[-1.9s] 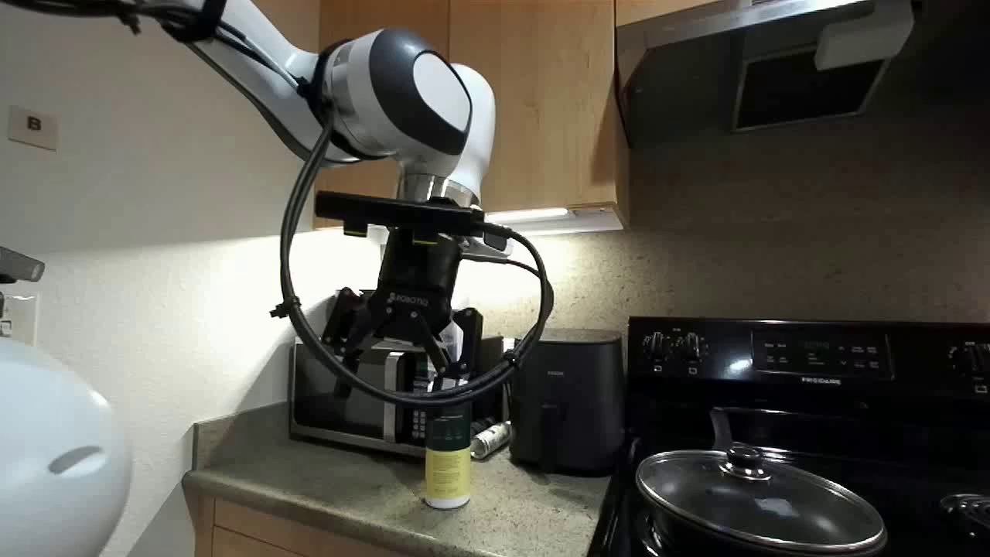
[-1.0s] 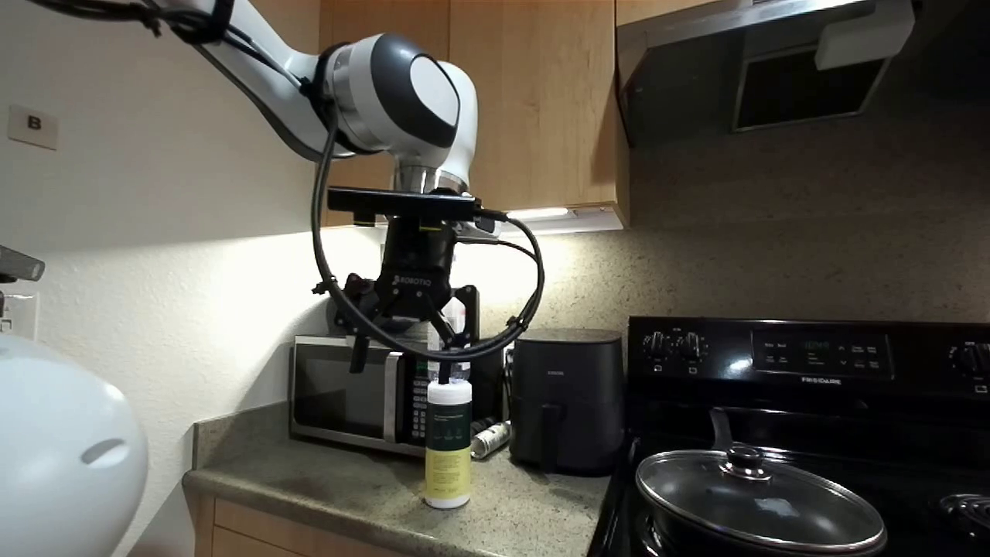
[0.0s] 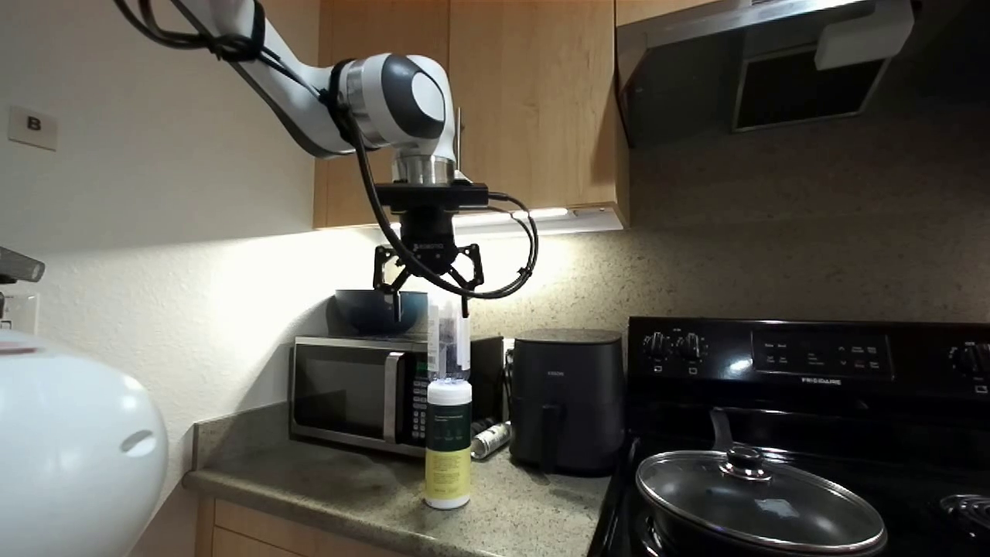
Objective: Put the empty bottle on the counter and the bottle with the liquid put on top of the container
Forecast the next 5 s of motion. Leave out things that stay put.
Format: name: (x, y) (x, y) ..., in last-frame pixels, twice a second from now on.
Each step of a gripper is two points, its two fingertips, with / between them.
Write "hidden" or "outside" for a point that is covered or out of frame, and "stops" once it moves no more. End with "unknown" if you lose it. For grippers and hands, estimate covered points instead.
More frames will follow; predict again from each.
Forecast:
empty clear bottle with blue cap: (449, 320) (449, 320) (449, 320) (449, 320) (449, 320) (449, 320) (450, 320) (455, 320) (462, 329) (473, 350) (483, 371)
gripper: (464, 317)/(402, 322) (473, 290)/(420, 296) (467, 272)/(421, 281) (464, 272)/(418, 280) (460, 270)/(414, 277) (462, 271)/(418, 277) (468, 268)/(426, 276) (469, 272)/(439, 278) (469, 273)/(450, 276) (492, 273)/(474, 277) (506, 302)/(486, 304)

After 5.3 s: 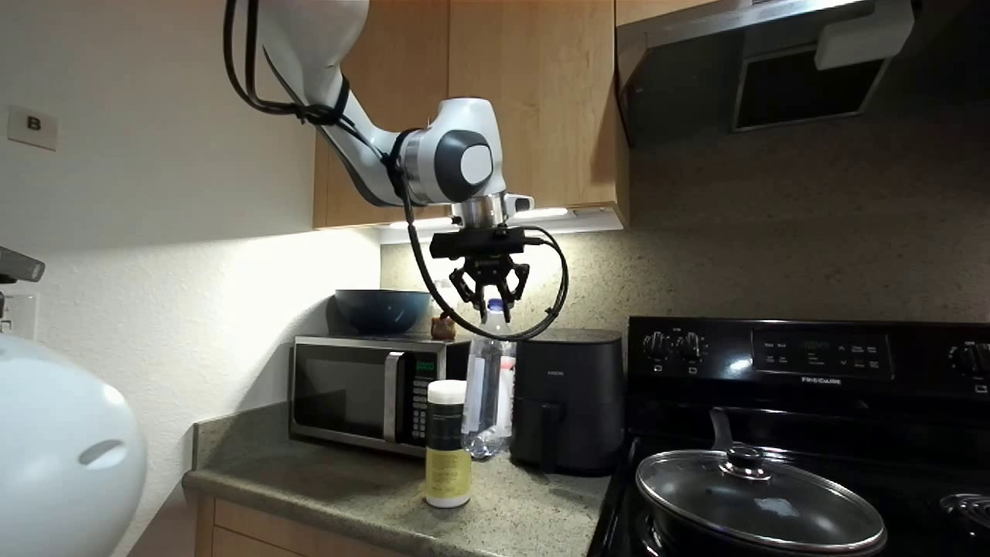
empty clear bottle with blue cap: (489, 382) (494, 399) (499, 416) (507, 427) (519, 427) (531, 427) (532, 432) (532, 438) (540, 447) stops
gripper: (506, 321)/(487, 322) (511, 330)/(491, 331) (528, 353)/(508, 353) (524, 365)/(504, 364) (532, 369)/(513, 368) (548, 373)/(530, 372) (566, 372)/(548, 371) (552, 376)/(535, 375) (557, 382)/(529, 380) (565, 378)/(523, 375) (580, 360)/(538, 363)

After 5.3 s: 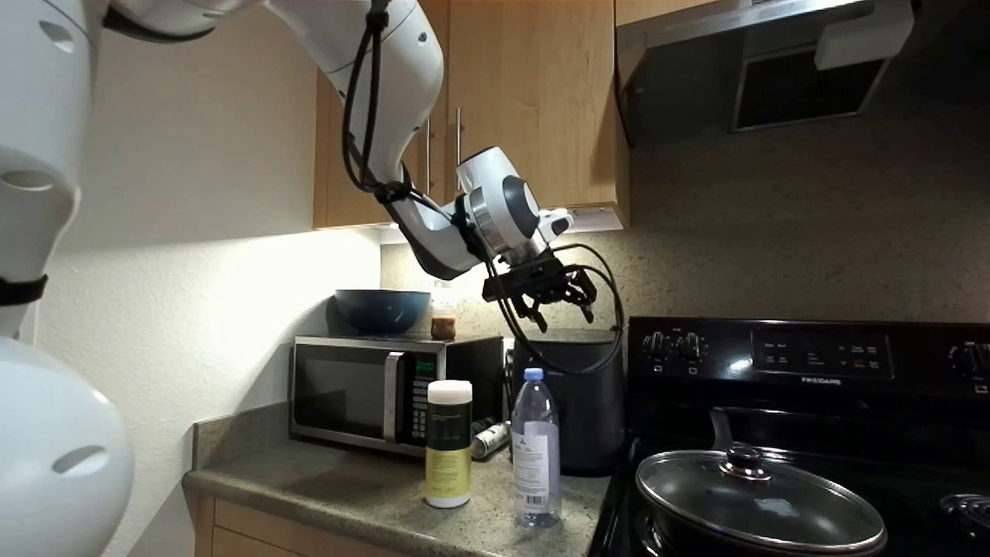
gripper: (589, 321)/(547, 330) (573, 283)/(533, 298) (521, 280)/(483, 298) (481, 279)/(445, 297) (476, 279)/(440, 297) (462, 268)/(427, 281) (451, 275)/(417, 284) (454, 277)/(421, 286) (459, 280)/(426, 287) (452, 272)/(425, 279) (448, 274)/(432, 277)

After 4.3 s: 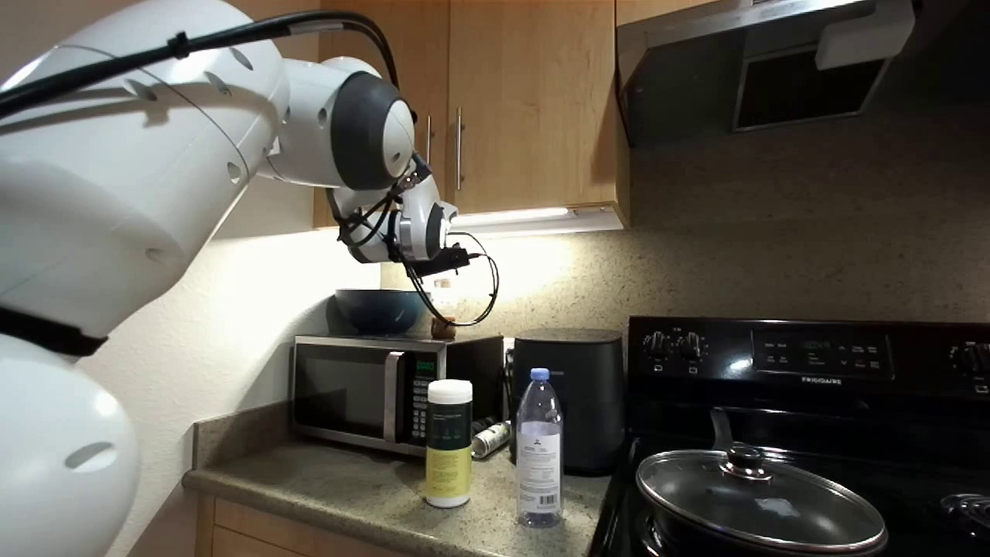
gripper: (455, 273)/(423, 281) (449, 273)/(431, 277) (448, 275)/(434, 278) (466, 271)/(450, 273) (465, 267)/(450, 269) (468, 272)/(453, 274) (471, 272)/(455, 274) (462, 268)/(446, 270) (462, 270)/(447, 273) (465, 272)/(450, 273) (464, 282)/(450, 284)

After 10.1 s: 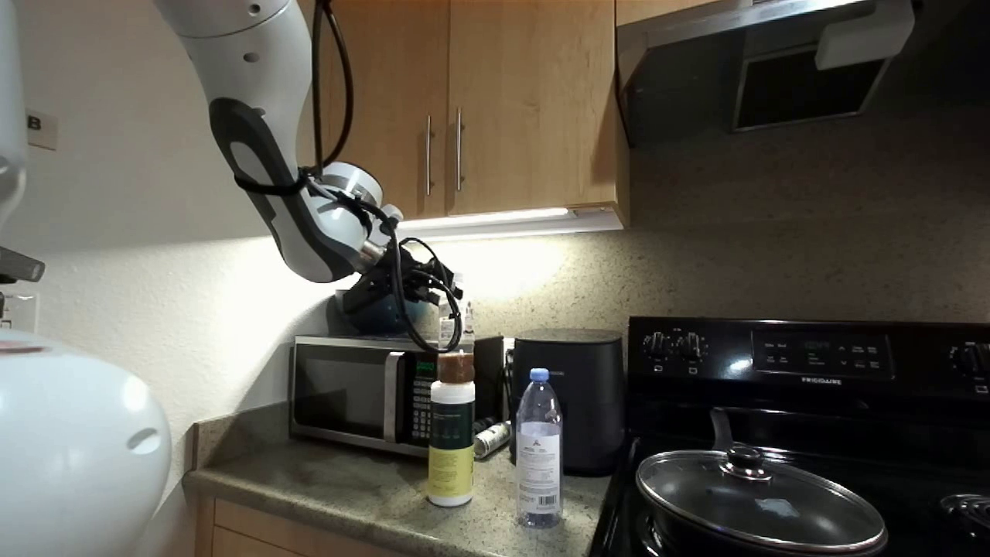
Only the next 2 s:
gripper: (461, 295)/(445, 302) (463, 289)/(436, 302) (465, 280)/(439, 294) (459, 252)/(436, 269) (445, 234)/(421, 250)

